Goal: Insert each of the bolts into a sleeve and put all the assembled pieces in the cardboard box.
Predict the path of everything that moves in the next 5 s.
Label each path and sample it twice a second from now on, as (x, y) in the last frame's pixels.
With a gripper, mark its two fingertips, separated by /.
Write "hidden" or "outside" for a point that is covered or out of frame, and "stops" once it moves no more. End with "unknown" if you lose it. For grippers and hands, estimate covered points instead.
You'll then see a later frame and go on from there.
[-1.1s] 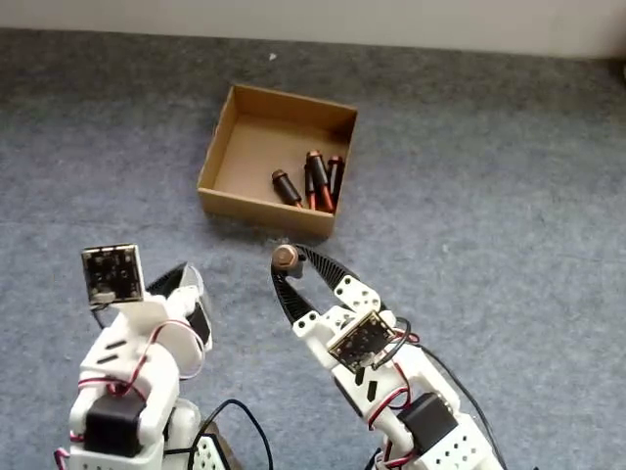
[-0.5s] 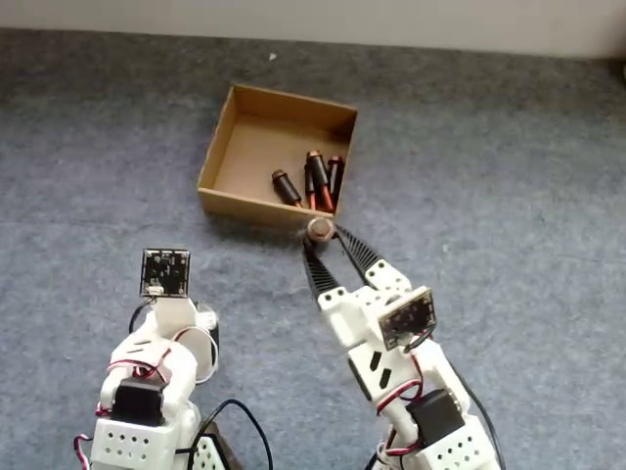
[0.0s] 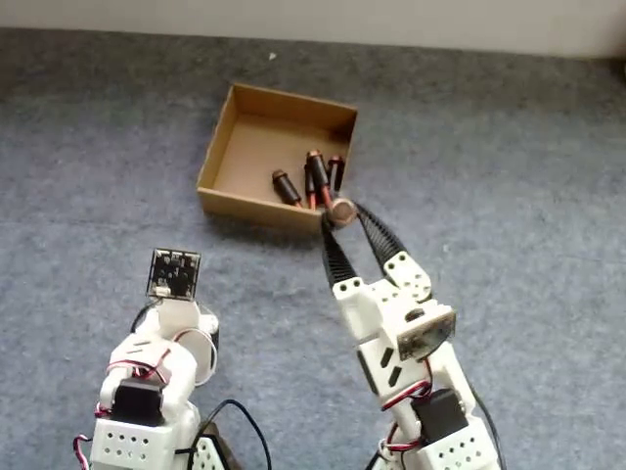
bolt in black sleeve: (340, 213) (338, 206) (305, 163) (301, 176) (278, 189) stops
bolt in black sleeve: (289, 191) (289, 191) (289, 191) (289, 193) (275, 201) hidden hidden hidden hidden hidden hidden
right gripper: (324, 215)/(353, 202) (321, 208)/(350, 194) (290, 160)/(313, 149) (286, 166)/(308, 159) (290, 160)/(317, 154) (306, 171)/(321, 166) (328, 195)/(335, 191) (357, 238)/(363, 235) (371, 276)/(377, 273) (374, 310)/(380, 307) (377, 338)/(383, 335)

